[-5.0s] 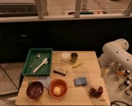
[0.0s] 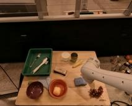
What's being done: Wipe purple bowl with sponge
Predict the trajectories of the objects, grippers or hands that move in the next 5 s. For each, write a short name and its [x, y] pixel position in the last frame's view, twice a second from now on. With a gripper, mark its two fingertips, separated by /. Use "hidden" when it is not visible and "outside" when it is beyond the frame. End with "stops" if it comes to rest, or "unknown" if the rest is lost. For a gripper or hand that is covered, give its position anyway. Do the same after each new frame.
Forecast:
robot's right gripper: [93, 88]/[82, 76] [91, 88]/[80, 77] [90, 88]/[79, 78] [89, 88]/[77, 78] [88, 89]/[76, 78] [87, 89]/[76, 78] [87, 89]/[76, 78] [87, 89]/[77, 78] [87, 89]/[76, 78] [87, 88]/[77, 79] [84, 86]/[80, 82]

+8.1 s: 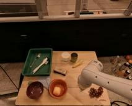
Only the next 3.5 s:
blue sponge: hidden [82, 86] [82, 86] [82, 85] [81, 84] [82, 81] [80, 81] [79, 82]
robot's right gripper: [87, 91]/[75, 82] [89, 91]/[77, 80] [88, 88]/[77, 77] [86, 88]/[77, 77] [85, 87]/[80, 81] [83, 81]/[82, 80] [82, 80]/[81, 79] [79, 81]/[78, 80]

